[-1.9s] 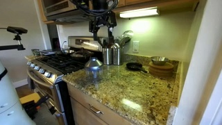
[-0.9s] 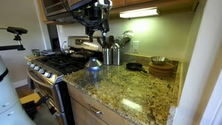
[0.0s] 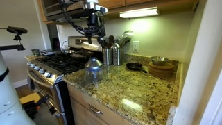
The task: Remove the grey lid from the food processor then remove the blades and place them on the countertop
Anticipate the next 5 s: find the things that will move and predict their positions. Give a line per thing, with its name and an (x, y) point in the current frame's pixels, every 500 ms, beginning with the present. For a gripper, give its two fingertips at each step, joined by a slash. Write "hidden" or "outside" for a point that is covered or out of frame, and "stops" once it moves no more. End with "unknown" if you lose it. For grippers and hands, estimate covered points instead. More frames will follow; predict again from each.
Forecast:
grey food processor lid: (94, 64) (94, 64) (94, 64) (94, 64) (94, 64) (94, 64) (94, 64) (94, 61) (91, 54) (88, 53) (86, 56)
gripper: (101, 44)/(91, 44) (101, 47)/(92, 47) (97, 54)/(89, 53) (97, 58)/(89, 56) (98, 60)/(89, 58) (97, 60)/(91, 59) (97, 60)/(92, 59) (97, 57)/(91, 56) (94, 48)/(89, 48) (89, 46)/(83, 45) (89, 52)/(83, 52)

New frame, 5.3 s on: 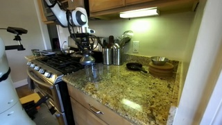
grey food processor lid: (87, 59) (91, 64) (92, 68) stops
gripper: (90, 55)/(84, 55) (93, 60)/(88, 59) (95, 63)/(90, 63) (96, 62)/(89, 61) (95, 53)/(86, 53) (95, 51)/(87, 50) (96, 57)/(88, 56) (96, 62)/(89, 61) (97, 66)/(91, 65) (97, 69)/(91, 67) (97, 72)/(91, 71)

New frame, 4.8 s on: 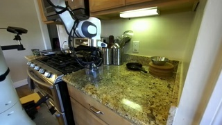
blades with grey shaft: (95, 74) (94, 74) (95, 69) (95, 64) (95, 59) (88, 55) (82, 53) (81, 59) (81, 66) (81, 71) (80, 72)
gripper: (97, 71)/(91, 69) (96, 73)/(93, 72) (96, 72)/(93, 71) (96, 64)/(94, 64) (96, 56)/(93, 56) (91, 51)/(88, 51) (83, 52)/(79, 52) (82, 58)/(79, 57) (82, 66)/(79, 65) (81, 70)/(78, 70) (81, 71)/(77, 71)

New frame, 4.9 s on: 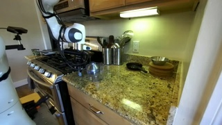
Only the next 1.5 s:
gripper: (81, 71)/(77, 71) (83, 70)/(75, 68) (85, 61)/(75, 60) (86, 54)/(76, 53)

